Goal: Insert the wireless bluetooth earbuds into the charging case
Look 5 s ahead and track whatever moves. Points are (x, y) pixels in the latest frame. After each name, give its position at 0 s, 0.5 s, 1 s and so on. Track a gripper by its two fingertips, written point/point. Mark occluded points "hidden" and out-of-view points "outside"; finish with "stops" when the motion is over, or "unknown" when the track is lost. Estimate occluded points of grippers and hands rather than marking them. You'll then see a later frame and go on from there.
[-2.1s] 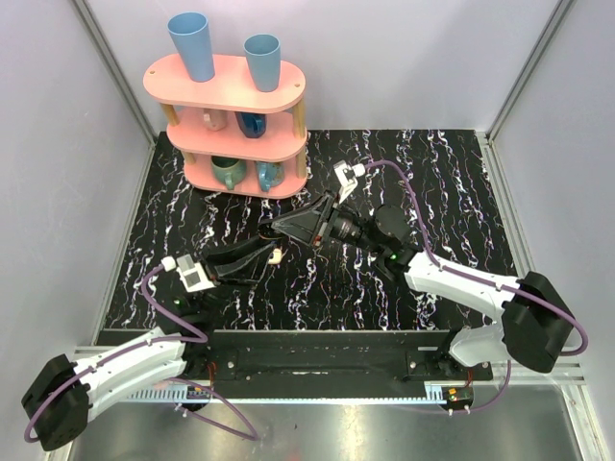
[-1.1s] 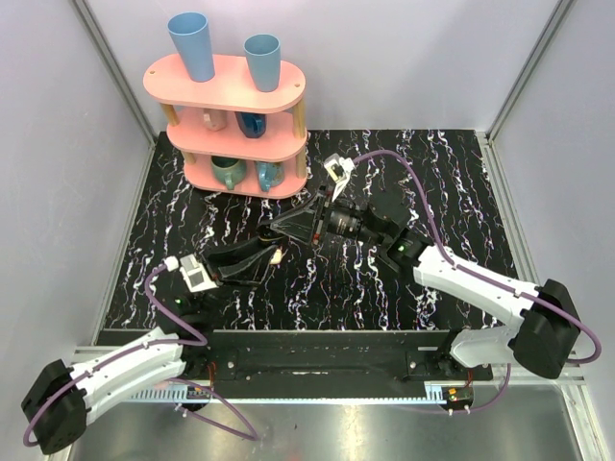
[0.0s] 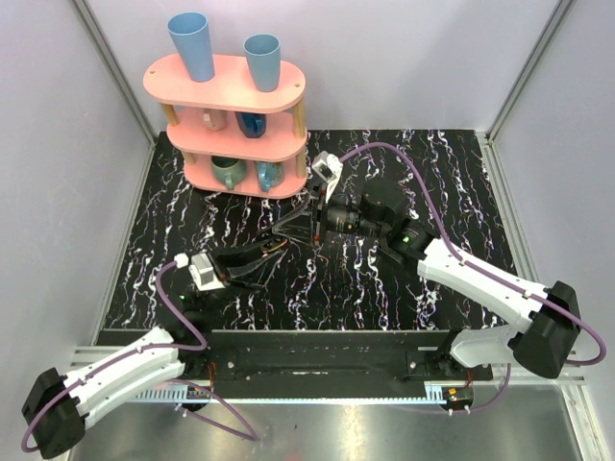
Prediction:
right gripper: (273, 228)/(274, 231) (271, 230)/(273, 233) (284, 219)/(285, 224) (326, 231)/(331, 247) (345, 269)/(347, 283) (333, 268)/(338, 283) (334, 271)/(339, 284) (337, 274)/(340, 284) (335, 267)/(337, 274) (322, 234)/(324, 239) (306, 215)/(307, 218)

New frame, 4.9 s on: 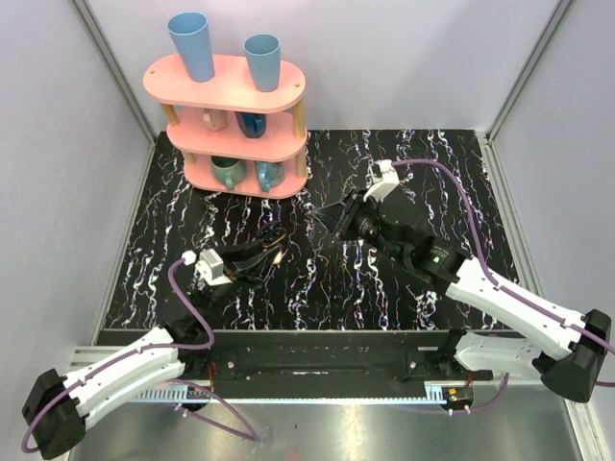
black charging case: (272, 235) (273, 234) (275, 233) (274, 231) (272, 230) (271, 229) (271, 229) (268, 228) (267, 228) (267, 228) (259, 228)
left gripper: (265, 240)/(280, 247) (267, 239)/(280, 246) (268, 237)/(280, 245) (267, 236)/(278, 244) (265, 236)/(276, 242) (264, 235)/(275, 241) (263, 234)/(275, 241) (261, 234)/(274, 240) (260, 234)/(274, 240) (260, 234)/(275, 239) (252, 234)/(268, 239)
right gripper: (312, 212)/(313, 215) (290, 221)/(291, 224) (267, 230)/(269, 234) (265, 229)/(267, 232) (265, 226)/(267, 230) (265, 225)/(266, 229) (264, 225)/(266, 229) (266, 220)/(268, 227) (284, 222)/(286, 234) (315, 230)/(318, 249) (331, 259)/(335, 280)

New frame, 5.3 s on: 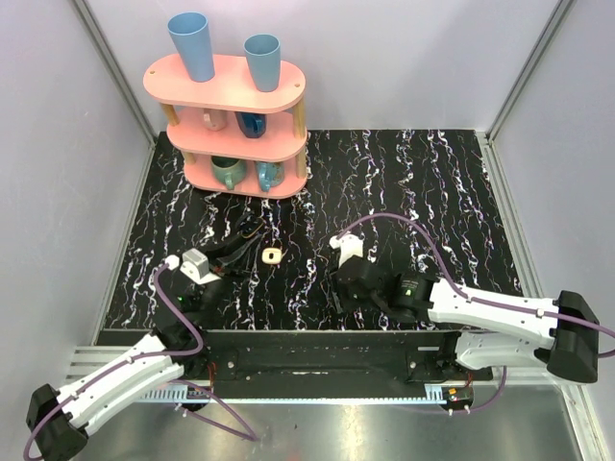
black charging case: (250, 228) (252, 229) (249, 229) (249, 229) (249, 230) (249, 230) (249, 230) (250, 230) (253, 229) (258, 229) (263, 230)
left gripper: (242, 234)/(258, 238) (244, 235)/(260, 239) (241, 235)/(257, 239) (241, 236)/(257, 240) (241, 236)/(258, 240) (241, 236)/(258, 240) (241, 236)/(258, 240) (242, 236)/(258, 240) (245, 236)/(261, 240) (251, 235)/(267, 240) (256, 236)/(271, 242)
right gripper: (332, 291)/(338, 311) (312, 302)/(332, 322) (306, 302)/(326, 321) (308, 303)/(325, 318) (309, 303)/(324, 316) (311, 303)/(324, 315) (312, 304)/(324, 315) (316, 305)/(324, 314) (308, 273)/(313, 279) (288, 215)/(290, 219) (265, 216)/(267, 220)

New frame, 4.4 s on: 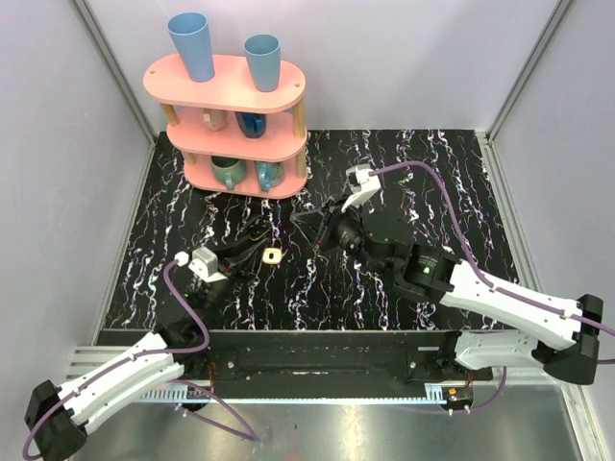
right gripper: (291, 215)/(293, 219) (268, 216)/(270, 220) (256, 223)/(258, 227) (253, 228)/(255, 231) (255, 228)/(256, 232) (256, 227)/(258, 231) (257, 227)/(259, 230) (258, 227)/(260, 230) (259, 227)/(261, 231) (261, 229)/(263, 233) (263, 231)/(265, 235)

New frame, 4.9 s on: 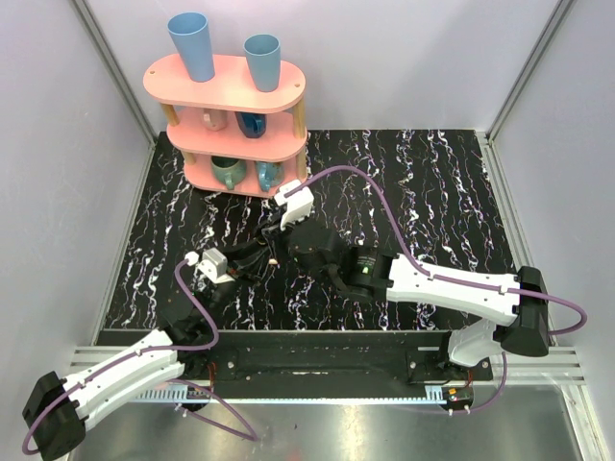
right gripper: (262, 230)/(264, 234) (264, 233)/(266, 236) (266, 233)/(269, 237) (267, 224)/(270, 228) (271, 219)/(274, 224) (270, 220)/(273, 224) (269, 220)/(271, 224) (268, 221)/(270, 225) (263, 223)/(266, 227) (256, 226)/(259, 230) (257, 227)/(260, 231)

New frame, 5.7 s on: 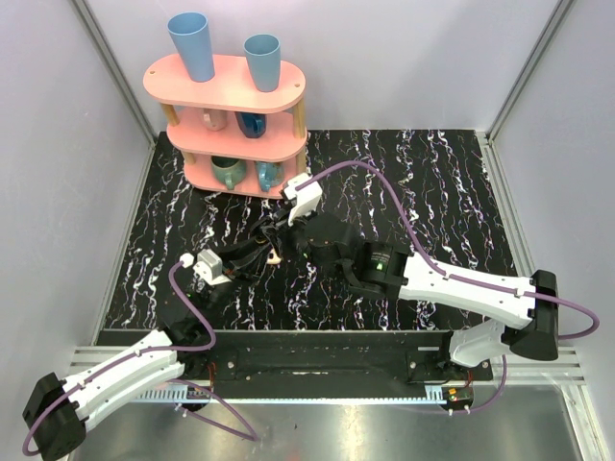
right gripper: (261, 228)/(264, 231) (259, 227)/(262, 231) (257, 227)/(259, 230) (257, 227)/(259, 231) (257, 227)/(259, 232) (257, 229)/(260, 234) (257, 230)/(261, 235) (255, 233)/(259, 239) (251, 238)/(257, 245) (253, 240)/(259, 248) (257, 239)/(262, 247)

